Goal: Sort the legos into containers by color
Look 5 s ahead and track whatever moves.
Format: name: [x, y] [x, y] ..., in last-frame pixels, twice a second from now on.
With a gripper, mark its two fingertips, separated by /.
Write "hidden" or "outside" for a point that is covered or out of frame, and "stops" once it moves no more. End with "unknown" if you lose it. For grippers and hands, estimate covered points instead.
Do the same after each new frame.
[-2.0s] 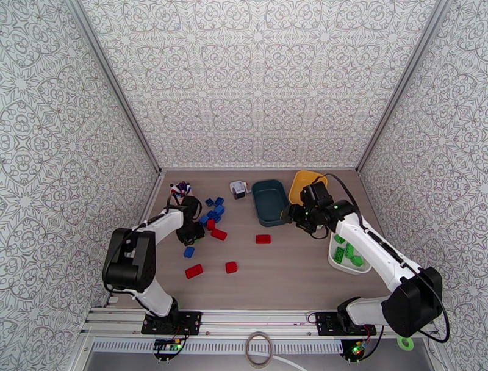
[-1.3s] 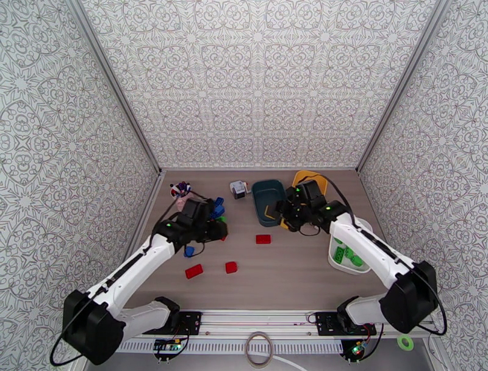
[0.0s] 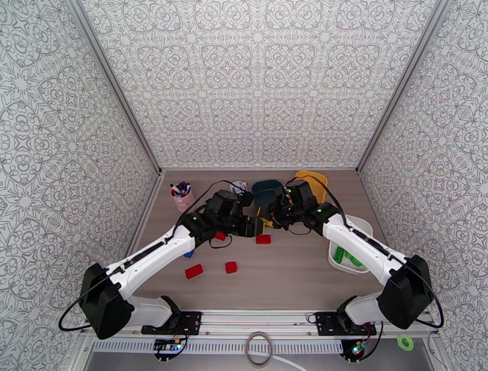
long green lego brick: [262, 224] [284, 223] [339, 227] [342, 245] [339, 247] hidden hidden [339, 247] stops
small red lego brick: [231, 267] [231, 267] [231, 267] [231, 267] [231, 267] hidden hidden [268, 211] [273, 209] [278, 206] [278, 206]
left gripper: [262, 221]/[262, 229] [260, 217]/[260, 231] [237, 219]/[238, 232] [239, 244]/[231, 254] [241, 264]/[226, 268] [244, 257]/[232, 260] [258, 234]/[247, 239] [271, 211]/[261, 218] [271, 201]/[261, 212] [268, 203]/[257, 214] [269, 235]/[250, 238]
right gripper: [258, 214]/[265, 224] [284, 216]/[288, 223] [342, 219]/[348, 227] [343, 224]/[355, 239] [318, 232]/[333, 245] [298, 238]/[313, 249] [301, 226]/[315, 238] [304, 215]/[317, 228] [298, 215]/[312, 228] [292, 219]/[308, 229] [294, 228]/[311, 238]

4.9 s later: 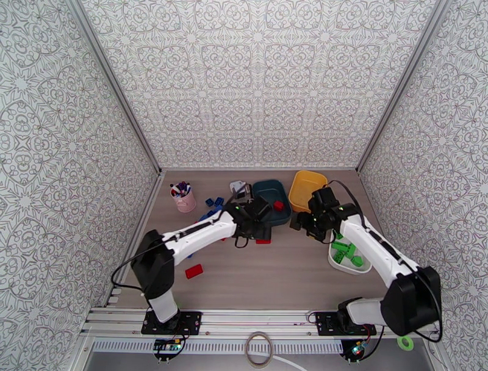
long red lego brick: [263, 239] hidden hidden hidden hidden hidden hidden [271, 216] hidden hidden hidden
left gripper: [268, 234]/[250, 237] [274, 240]/[251, 241] [274, 240]/[253, 241] [272, 238]/[253, 239] [270, 235]/[253, 236] [270, 230]/[253, 232] [276, 213]/[259, 218] [258, 213]/[241, 220] [217, 248]/[194, 261] [207, 269]/[183, 284] [205, 266]/[183, 281]
right gripper: [292, 224]/[309, 234] [301, 240]/[320, 250] [303, 246]/[323, 255] [301, 243]/[321, 252] [299, 241]/[318, 249] [297, 238]/[315, 247] [296, 234]/[313, 244] [280, 231]/[299, 240] [246, 237]/[268, 239] [239, 245]/[260, 246] [239, 246]/[260, 246]

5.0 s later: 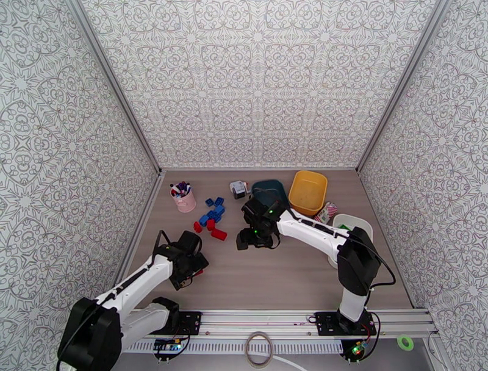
long red lego brick: [194, 272] hidden hidden hidden [275, 201] [276, 200] hidden hidden hidden [276, 200] [276, 200]
long red lego brick: [219, 234] [219, 234] [219, 234] [219, 234] [219, 234] [219, 234] [219, 234] [219, 234] [219, 235] [221, 237] [243, 221]
left gripper: [205, 266]/[183, 281] [203, 267]/[186, 278] [212, 257]/[196, 267] [258, 218]/[244, 226] [280, 200]/[257, 210] [265, 198]/[244, 211] [250, 209]/[230, 221] [235, 224]/[217, 235] [227, 231]/[213, 240] [227, 233]/[217, 241] [248, 216]/[238, 223]
right gripper: [239, 246]/[260, 246] [241, 245]/[262, 245] [255, 237]/[276, 241] [278, 225]/[296, 236] [289, 225]/[306, 238] [285, 224]/[303, 235] [276, 226]/[295, 233] [266, 229]/[286, 231] [262, 230]/[283, 230] [267, 227]/[288, 228] [289, 219]/[307, 224]

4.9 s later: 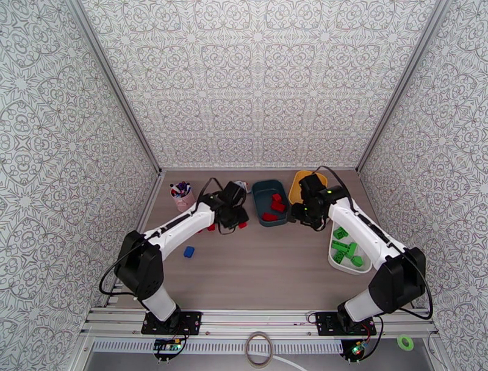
long red lego brick: [240, 221] [256, 217] [270, 214] [270, 214] [270, 214] [270, 214] hidden [270, 214] stops
small red lego brick: [210, 224] [210, 224] [210, 224] [210, 224] [210, 224] [211, 224] [214, 225] [234, 222] [265, 205] [270, 203] [270, 203]
left gripper: [246, 218]/[236, 225] [259, 206]/[246, 215] [272, 195]/[255, 205] [253, 206]/[235, 214] [233, 216]/[215, 222] [218, 224]/[202, 228] [219, 224]/[209, 228] [239, 220]/[228, 224] [270, 200]/[257, 207] [260, 201]/[243, 210] [218, 222]/[197, 229]
right gripper: [288, 218]/[307, 224] [293, 220]/[311, 226] [297, 221]/[316, 229] [283, 223]/[302, 230] [269, 226]/[288, 232] [259, 227]/[278, 232] [265, 223]/[283, 229] [285, 222]/[302, 231] [295, 230]/[312, 240] [292, 233]/[310, 242] [270, 232]/[289, 238]

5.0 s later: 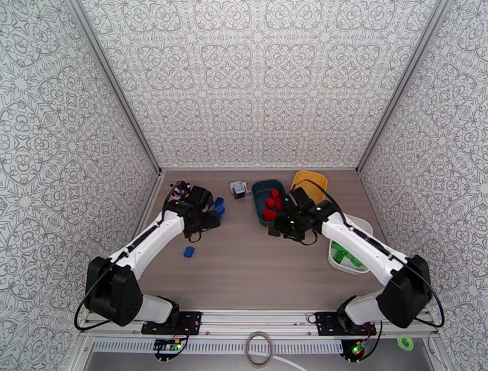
small red lego brick: hidden hidden [197, 224] [199, 224] [213, 224] [231, 219] [245, 212] [259, 205] stops
left gripper: [218, 222]/[197, 229] [211, 224]/[191, 230] [206, 223]/[190, 227] [205, 222]/[193, 225] [218, 221]/[208, 225] [225, 222]/[214, 227] [222, 224]/[208, 230] [219, 226]/[202, 234] [196, 243]/[175, 261] [197, 236]/[175, 252] [203, 237]/[185, 250]
right gripper: [270, 232]/[289, 238] [262, 228]/[280, 234] [257, 224]/[275, 229] [256, 222]/[274, 227] [271, 219]/[289, 226] [279, 221]/[297, 229] [275, 228]/[293, 235] [271, 235]/[290, 241] [252, 241]/[272, 244] stops

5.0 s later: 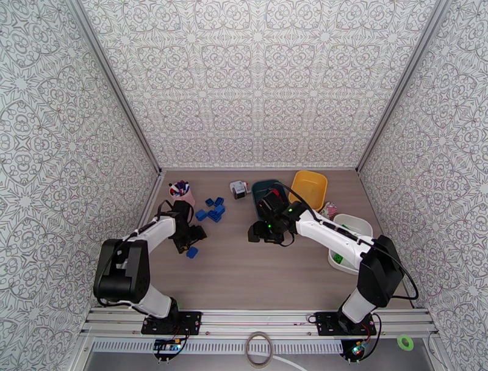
small blue lego brick: [192, 252] [192, 252] [192, 252] [198, 254] [210, 254] [239, 238] [279, 208] [299, 196] [310, 200] hidden hidden
left gripper: [203, 237]/[185, 250] [206, 244]/[185, 254] [207, 242]/[183, 253] [209, 247]/[190, 255] [216, 251]/[203, 256] [244, 235]/[233, 240] [283, 204]/[274, 211] [298, 187]/[289, 196] [298, 176]/[284, 191] [258, 197]/[239, 209] [230, 215]/[208, 223]
right gripper: [250, 239]/[270, 242] [254, 240]/[273, 243] [259, 243]/[279, 247] [265, 246]/[284, 251] [276, 243]/[295, 250] [295, 225]/[311, 237] [307, 209]/[320, 225] [311, 206]/[323, 222] [310, 207]/[323, 222] [284, 210]/[300, 221] [264, 219]/[283, 224]

